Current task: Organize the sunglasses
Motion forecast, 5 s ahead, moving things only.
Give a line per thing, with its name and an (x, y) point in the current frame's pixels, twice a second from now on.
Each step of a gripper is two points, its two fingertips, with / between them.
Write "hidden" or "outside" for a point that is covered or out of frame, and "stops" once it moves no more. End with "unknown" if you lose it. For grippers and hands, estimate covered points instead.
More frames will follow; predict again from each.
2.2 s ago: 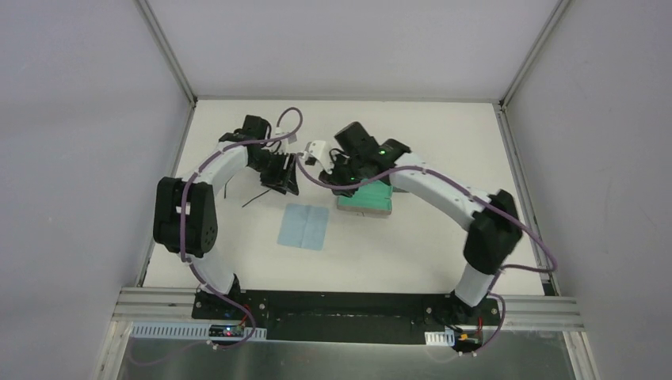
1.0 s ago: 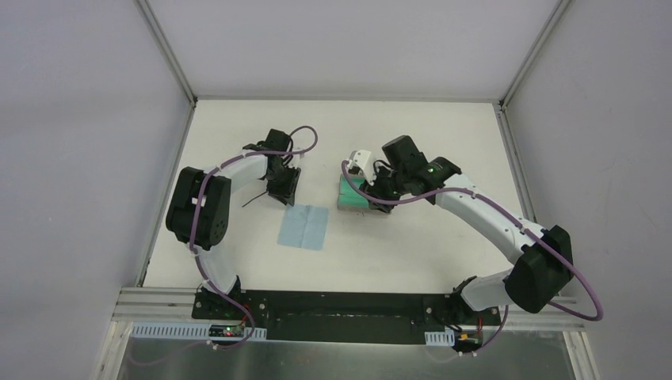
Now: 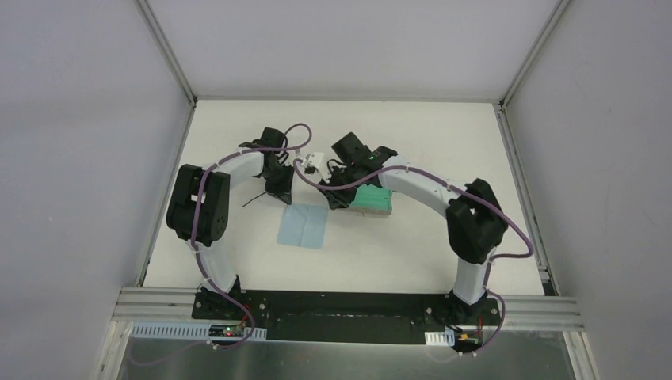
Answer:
robot's right gripper: (332, 207)/(334, 201) (322, 206)/(325, 201) (323, 209)/(326, 204) (320, 212)/(322, 208) (324, 200)/(325, 198) (318, 209)/(320, 206) (321, 206)/(322, 204) (321, 207)/(322, 206) (322, 206)/(322, 206) (324, 207)/(324, 207) (319, 210)/(319, 210)

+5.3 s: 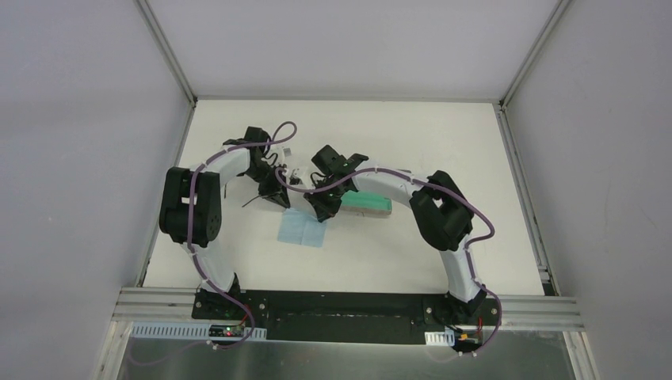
robot's left gripper: (289, 207)/(289, 207) (287, 214)/(287, 214) (286, 218)/(286, 218) (285, 221)/(285, 221) (284, 228)/(284, 228) (283, 230)/(283, 230) (284, 232)/(284, 232) (281, 224)/(285, 225) (281, 206)/(286, 208) (282, 209)/(288, 211) (282, 212)/(288, 214)
robot's right gripper: (320, 220)/(320, 220) (317, 226)/(317, 226) (316, 232)/(316, 232) (316, 236)/(316, 236) (316, 240)/(316, 240) (317, 243)/(317, 243) (316, 243)/(316, 243) (316, 237)/(316, 235) (323, 225)/(325, 221) (322, 232)/(324, 229) (322, 229)/(322, 229)

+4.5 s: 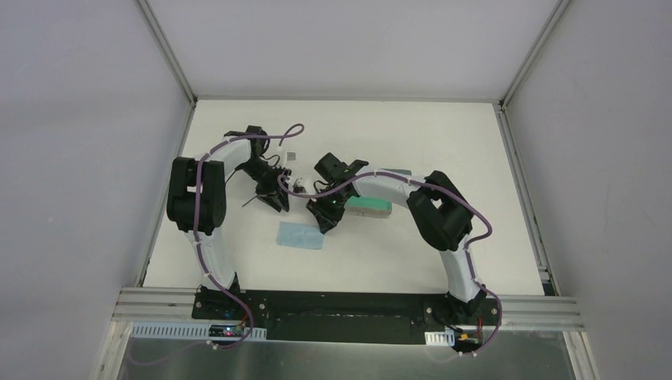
light blue cleaning cloth: (300, 235) (300, 235) (303, 233) (303, 232) (312, 222) (334, 211) (356, 205) stops
robot's left gripper: (282, 209)/(288, 211) (282, 213)/(288, 215) (285, 219)/(289, 222) (287, 223)/(287, 223) (297, 211)/(297, 211) (317, 200)/(317, 200) (339, 193)/(339, 193) (344, 195)/(344, 195) stops
robot's right gripper: (322, 232)/(324, 229) (322, 229)/(322, 229) (324, 225)/(324, 225) (324, 225)/(324, 225) (332, 217)/(332, 217) (355, 207)/(355, 207) (377, 202)/(377, 202) (382, 202)/(382, 202) stops

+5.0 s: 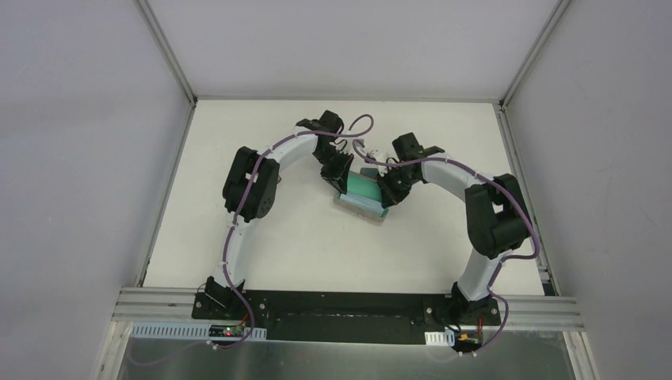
aviator sunglasses: (255, 177) (255, 177) (255, 177) (255, 177) (255, 177) (255, 177) (260, 172) (274, 173) (308, 195) (323, 207) (322, 216)
robot's left gripper: (345, 194)/(345, 194) (344, 190)/(346, 191) (344, 181)/(349, 184) (262, 150)/(276, 152) (252, 159)/(264, 157) (255, 164)/(263, 162) (261, 167)/(261, 167) (286, 166)/(286, 166) (319, 197)/(319, 197) (332, 213)/(332, 213) (329, 221)/(329, 221)
robot's right gripper: (384, 206)/(384, 206) (383, 206)/(385, 205) (385, 197)/(388, 195) (404, 192)/(409, 188) (407, 196)/(413, 193) (409, 197)/(416, 194) (410, 199)/(417, 195) (410, 186)/(416, 183) (383, 184)/(384, 184) (335, 205)/(336, 204) (344, 187)/(345, 186)

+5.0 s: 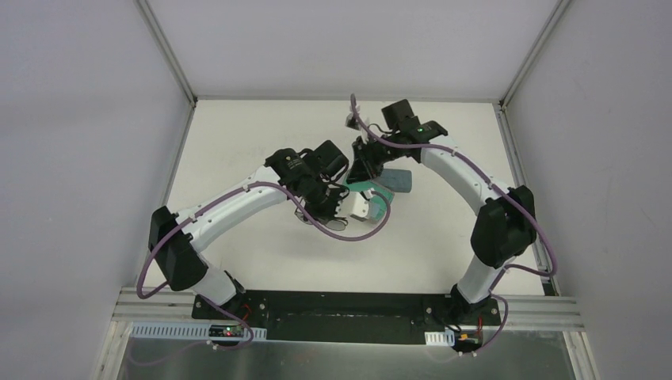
aviator sunglasses: (321, 216) (328, 217) (320, 221) (313, 225) (304, 256) (305, 266) stops
robot's left gripper: (328, 222)/(328, 222) (332, 224)/(332, 224) (326, 219)/(326, 219) (320, 227)/(320, 227) (312, 263)/(312, 263) (315, 264)/(315, 266) (319, 247)/(318, 254) (273, 187)/(281, 191) (221, 175)/(237, 173) (218, 181)/(237, 176) (220, 181)/(238, 177)
robot's right gripper: (346, 183)/(347, 181) (317, 156)/(318, 155) (323, 198)/(324, 197) (347, 182)/(348, 181) (391, 173)/(393, 173) (401, 190)/(403, 189) (403, 192)/(407, 190) (348, 229)/(352, 217) (314, 275)/(323, 247) (313, 276)/(327, 252) (315, 269)/(323, 254)

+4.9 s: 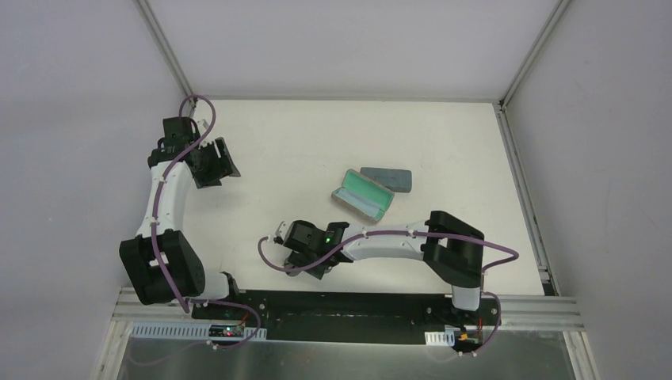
aviator sunglasses: (308, 266) (312, 252) (333, 208) (348, 184) (359, 165) (358, 152) (363, 152) (378, 141) (391, 127) (390, 132) (386, 143)
robot's left gripper: (219, 181)/(237, 177) (225, 183)/(240, 180) (256, 165)/(269, 167) (268, 170)/(277, 171) (298, 172)/(305, 173) (331, 152)/(336, 153) (354, 166)/(359, 170) (324, 144)/(333, 152) (347, 154)/(356, 163) (348, 135)/(358, 143) (362, 139)/(371, 146)
robot's right gripper: (315, 269)/(323, 253) (316, 251)/(323, 237) (340, 209)/(351, 198) (347, 191)/(358, 182) (363, 170)/(374, 164) (363, 153)/(371, 150) (368, 157)/(374, 157) (388, 148)/(393, 147) (399, 132)/(404, 132) (395, 143)/(401, 145) (386, 154)/(393, 156)

